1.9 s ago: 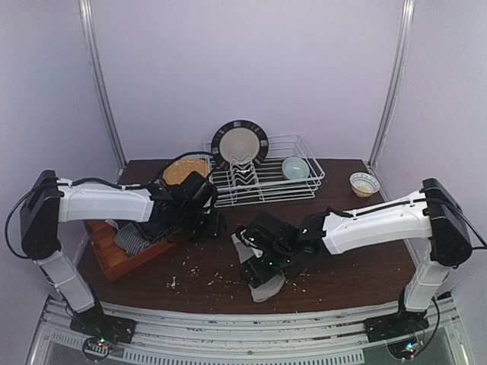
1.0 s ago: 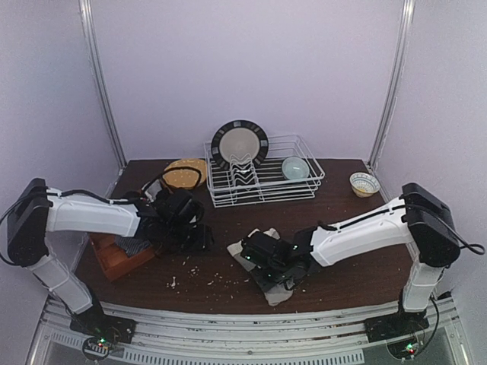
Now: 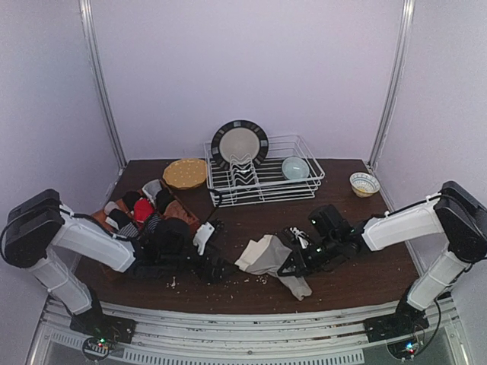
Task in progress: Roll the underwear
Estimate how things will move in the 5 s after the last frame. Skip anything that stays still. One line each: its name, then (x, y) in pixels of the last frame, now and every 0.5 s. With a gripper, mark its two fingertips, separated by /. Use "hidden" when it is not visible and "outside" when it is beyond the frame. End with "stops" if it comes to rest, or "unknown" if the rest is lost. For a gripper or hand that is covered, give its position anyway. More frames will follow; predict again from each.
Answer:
grey underwear with cream waistband: (274, 264) (278, 269) (280, 275) (281, 281) (283, 287) (281, 289) (278, 289) (276, 289) (274, 287) (271, 282) (269, 275)
left gripper: (227, 277)/(238, 268) (236, 286)/(243, 274) (240, 288)/(246, 277) (243, 291)/(249, 281) (247, 293)/(252, 284) (245, 294)/(249, 286) (241, 296)/(245, 286) (239, 295)/(243, 286) (238, 294)/(242, 286) (237, 294)/(241, 285) (240, 290)/(244, 284)
right gripper: (278, 275)/(281, 270) (283, 281)/(286, 276) (285, 285)/(293, 285) (286, 290)/(299, 293) (288, 295)/(306, 302) (290, 303)/(309, 313) (292, 312)/(310, 325) (300, 322)/(314, 333) (302, 313)/(314, 326) (303, 296)/(311, 306) (304, 274)/(310, 279)

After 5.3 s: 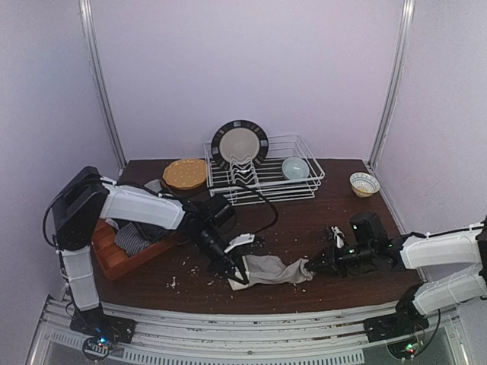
grey underwear with cream waistband: (269, 271) (269, 270) (268, 267) (269, 266) (272, 265) (279, 272) (282, 276) (280, 273) stops
left gripper: (244, 284)/(248, 281) (242, 285)/(246, 282) (241, 280)/(244, 278) (241, 274)/(245, 272) (242, 265)/(246, 263) (242, 273)/(249, 271) (240, 279)/(249, 275) (235, 281)/(247, 275) (234, 280)/(247, 272) (239, 272)/(250, 264) (242, 263)/(255, 255)
right gripper: (305, 265)/(310, 271) (297, 267)/(307, 274) (285, 268)/(301, 277) (273, 272)/(291, 282) (272, 280)/(291, 288) (279, 286)/(290, 291) (279, 285)/(289, 288) (271, 276)/(288, 281) (266, 274)/(287, 281) (266, 287)/(284, 299) (271, 288)/(289, 301)

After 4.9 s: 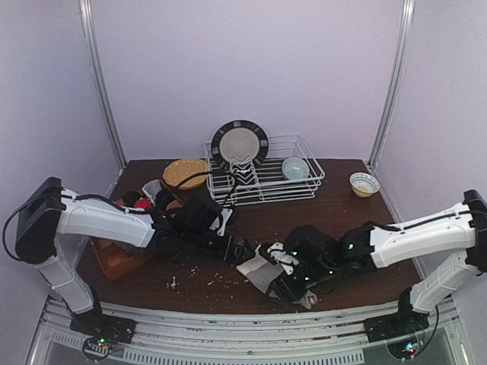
grey underwear with cream waistband: (277, 275) (280, 278) (283, 281) (286, 281) (289, 281) (292, 281) (295, 280) stops
left gripper: (241, 263)/(254, 255) (248, 264)/(261, 257) (254, 265)/(266, 260) (255, 269)/(266, 264) (256, 273)/(267, 268) (257, 274)/(267, 269) (260, 269)/(269, 262) (262, 264)/(270, 256) (268, 260)/(275, 254) stops
right gripper: (268, 290)/(288, 305) (285, 275)/(298, 285) (297, 264)/(305, 270) (299, 264)/(306, 270) (300, 264)/(308, 269) (301, 263)/(309, 268) (301, 260)/(307, 267) (300, 257)/(306, 266) (297, 255)/(306, 263) (303, 251)/(311, 256) (299, 245)/(305, 249)

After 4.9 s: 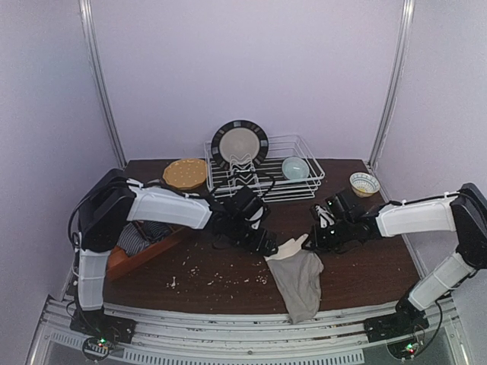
left gripper: (269, 256)/(277, 251) (255, 262)/(263, 255) (238, 261)/(244, 254) (223, 264)/(229, 256) (219, 269)/(225, 260) (225, 269)/(231, 259) (238, 262)/(243, 252) (251, 257)/(255, 248) (253, 257)/(258, 249) (255, 258)/(260, 250) (259, 260)/(265, 253)
right gripper: (301, 246)/(307, 249) (289, 243)/(292, 247) (258, 256)/(262, 260) (243, 262)/(251, 266) (264, 255)/(273, 260) (281, 251)/(290, 256) (290, 254)/(301, 260) (300, 263)/(312, 270) (306, 269)/(316, 276) (313, 275)/(319, 283) (314, 276)/(320, 284)

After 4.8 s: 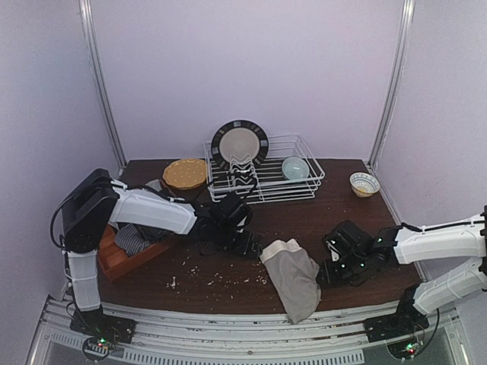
grey underwear with cream waistband: (293, 278) (294, 279) (295, 279) (288, 278) (282, 276) (279, 275) (277, 274) (275, 272) (273, 270) stops
left gripper: (256, 258)/(262, 251) (265, 264)/(273, 257) (272, 269)/(282, 262) (259, 270)/(267, 264) (247, 266)/(256, 257) (248, 255)/(263, 246) (251, 262)/(264, 256) (254, 262)/(267, 257) (244, 254)/(257, 248) (243, 253)/(253, 248) (246, 248)/(257, 243)
right gripper: (317, 279)/(322, 287) (308, 268)/(316, 276) (301, 256)/(311, 265) (295, 256)/(302, 265) (289, 253)/(296, 261) (282, 251)/(295, 258) (288, 269)/(299, 276) (295, 269)/(305, 277) (280, 274)/(295, 283) (282, 282)/(296, 293) (286, 281)/(302, 293)

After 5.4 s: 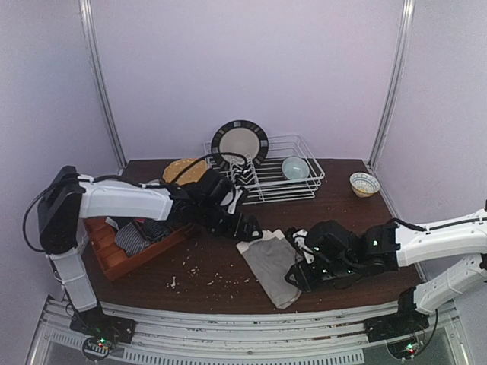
grey underwear with cream waistband: (272, 265) (272, 265) (272, 265) (274, 266) (275, 267) (276, 268) (277, 268) (268, 268) (260, 265) (259, 260) (260, 254)
left gripper: (248, 241)/(262, 236) (240, 242)/(250, 236) (235, 249)/(241, 244) (240, 248)/(247, 243) (244, 247)/(253, 241) (242, 253)/(249, 248) (240, 260)/(246, 254) (232, 253)/(238, 248) (226, 241)/(233, 238) (228, 234)/(235, 231) (232, 228)/(239, 225)
right gripper: (285, 278)/(304, 290) (273, 289)/(290, 303) (264, 299)/(280, 313) (269, 301)/(284, 315) (273, 302)/(288, 316) (275, 301)/(291, 316) (278, 300)/(293, 316) (272, 296)/(284, 309) (266, 291)/(273, 297) (266, 284)/(271, 288) (269, 276)/(274, 280)

